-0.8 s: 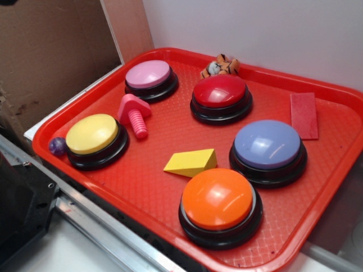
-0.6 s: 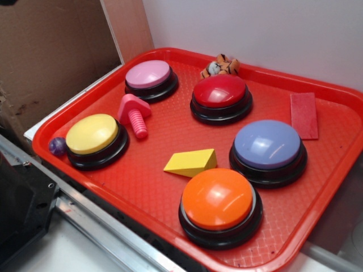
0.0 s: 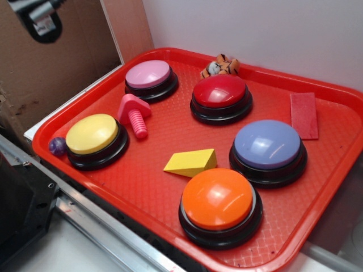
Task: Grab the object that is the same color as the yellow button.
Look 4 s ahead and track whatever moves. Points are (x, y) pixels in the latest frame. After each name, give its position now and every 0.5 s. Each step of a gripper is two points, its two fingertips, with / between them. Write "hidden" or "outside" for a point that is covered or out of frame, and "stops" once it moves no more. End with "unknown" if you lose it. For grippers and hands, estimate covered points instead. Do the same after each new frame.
yellow wedge block: (193, 162) (193, 162) (193, 162) (193, 162) (193, 162) (194, 161) (179, 142) (157, 111) (137, 72)
robot's right gripper: (38, 17)/(53, 34) (136, 66)/(132, 102) (186, 109)/(172, 147) (208, 135)/(188, 172) (213, 151)/(194, 188) (212, 157)/(198, 186) (201, 157)/(191, 184) (170, 112)/(179, 132) (132, 56)/(160, 65)

